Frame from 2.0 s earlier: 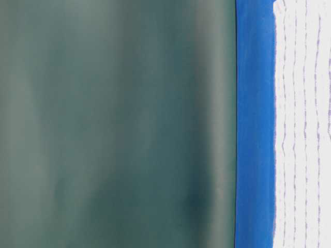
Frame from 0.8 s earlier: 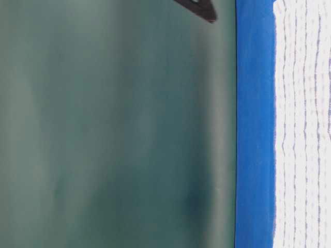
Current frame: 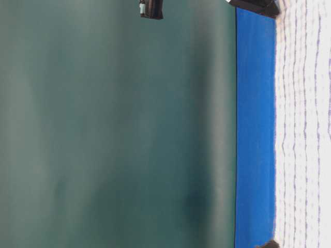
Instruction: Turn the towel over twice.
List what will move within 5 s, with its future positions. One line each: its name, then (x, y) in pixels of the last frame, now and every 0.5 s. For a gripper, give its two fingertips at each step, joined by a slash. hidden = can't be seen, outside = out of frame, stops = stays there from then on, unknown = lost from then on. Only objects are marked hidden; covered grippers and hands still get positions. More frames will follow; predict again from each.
white towel with blue stripes: (306, 125) (306, 125) (295, 124) (236, 121) (178, 113) (185, 115) (235, 118) (284, 122) (300, 124) stops
left gripper: (277, 243)/(278, 247) (275, 236)/(276, 240) (256, 238)/(257, 241) (160, 224)/(161, 227) (98, 220)/(99, 223) (116, 230)/(117, 233) outside outside outside outside outside
right gripper: (275, 18)/(279, 13) (276, 16)/(279, 12) (243, 22)/(246, 19) (163, 15)/(165, 12) (96, 3)/(98, 2) outside outside outside outside outside outside

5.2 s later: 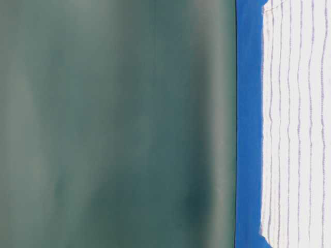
white towel with blue stripes: (300, 124) (300, 124) (300, 124) (300, 124) (300, 124) (300, 124) (300, 124) (262, 124) (204, 123) (231, 122) (257, 121)
left gripper: outside outside outside outside (249, 220)/(251, 223) (256, 220)/(258, 223) (263, 221)/(264, 224) (200, 223)/(201, 226) (113, 223)/(114, 226) outside outside
right gripper: outside outside outside outside (259, 18)/(263, 14) (262, 19)/(265, 16) (265, 20)/(267, 17) (207, 19)/(209, 16) (123, 14)/(125, 11) outside outside

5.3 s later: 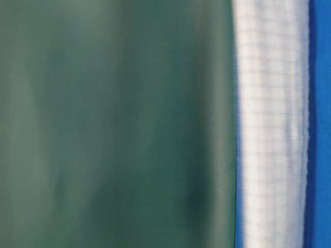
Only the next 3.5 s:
white towel with blue stripes: (273, 120) (302, 127) stops

